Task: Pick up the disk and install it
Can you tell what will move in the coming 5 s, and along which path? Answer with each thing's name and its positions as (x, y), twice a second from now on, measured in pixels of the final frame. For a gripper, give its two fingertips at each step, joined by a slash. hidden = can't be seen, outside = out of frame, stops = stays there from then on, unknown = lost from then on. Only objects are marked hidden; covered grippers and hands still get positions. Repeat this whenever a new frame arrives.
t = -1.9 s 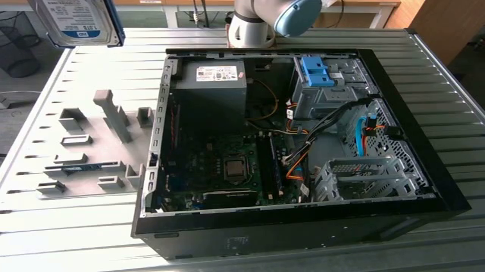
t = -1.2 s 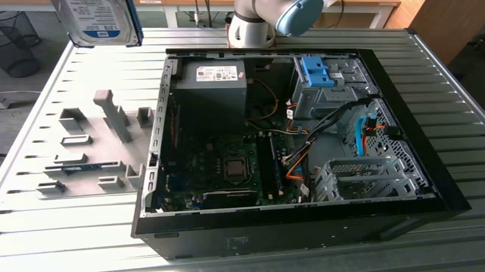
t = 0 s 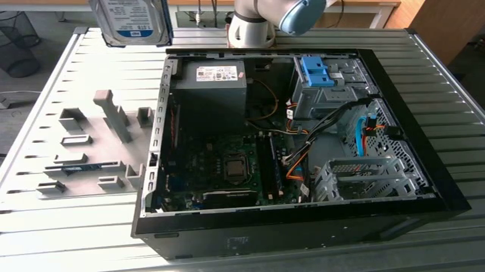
hard disk in blue caddy: (130, 3) (131, 3) (130, 5) (128, 8) (133, 9) (140, 9) (141, 9) (141, 9) (142, 9) (146, 9) (152, 9)

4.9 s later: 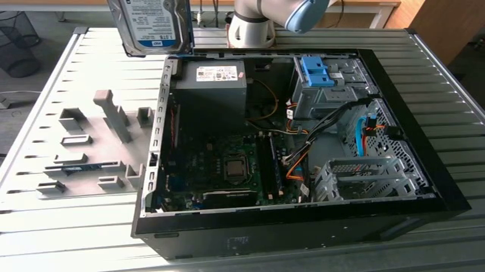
hard disk in blue caddy: (152, 9) (152, 9) (153, 9) (155, 9) (157, 9) (158, 9) (159, 10) (162, 10) (166, 11) (171, 12) (176, 13)

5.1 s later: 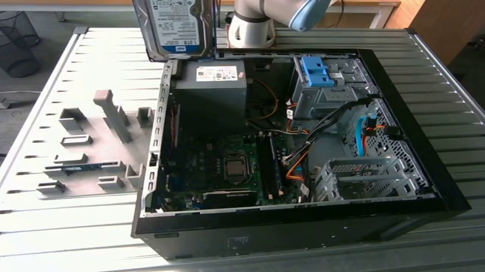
hard disk in blue caddy: (177, 13) (184, 14) (192, 16) (197, 17) (197, 17) (198, 17) (199, 17) (204, 17) (210, 17) (216, 17) (223, 17)
gripper: outside outside outside/(165, 1) outside/(173, 1) outside/(173, 1) outside/(173, 1) outside/(174, 1) outside/(177, 1) outside/(184, 1) outside/(193, 1) outside/(201, 1)

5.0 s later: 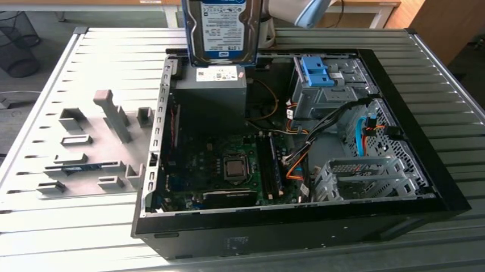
hard disk in blue caddy: (223, 17) (228, 17) (230, 17) (231, 17) (233, 17) (235, 17) (237, 17) (242, 20) (248, 24) (253, 27) (258, 31)
gripper: outside/(201, 1) outside/(207, 1) outside/(209, 1) outside/(209, 1) outside/(209, 1) outside/(211, 1) outside/(217, 2) outside/(217, 7) (217, 2)/(218, 13) (221, 5)/(223, 16) (235, 6)/(237, 17)

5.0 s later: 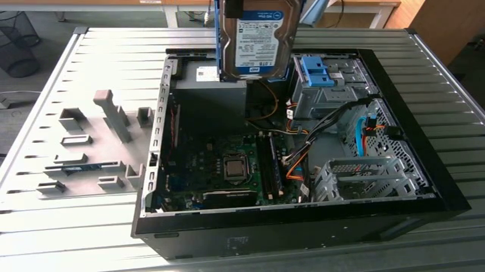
hard disk in blue caddy: (258, 31) (259, 32) (259, 34) (260, 35) (260, 36) (260, 36) (265, 36) (271, 37) (272, 40) (274, 43) (276, 46)
gripper: (235, 6)/(237, 17) (236, 11)/(238, 23) (236, 11)/(238, 23) (236, 11)/(238, 23) (236, 12)/(238, 23) (236, 12)/(238, 23) (242, 12)/(244, 23) (247, 12)/(249, 23) (247, 14)/(250, 26) (248, 19)/(251, 31) (249, 21)/(252, 34)

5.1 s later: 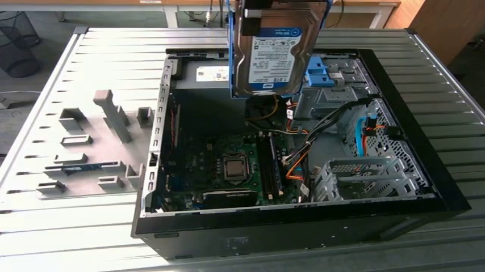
hard disk in blue caddy: (276, 46) (287, 46) (293, 48) (294, 51) (296, 55) stops
gripper: (250, 22)/(253, 34) (264, 22)/(267, 34) (267, 22)/(270, 35) (268, 26)/(272, 39) (269, 31)/(273, 45) stops

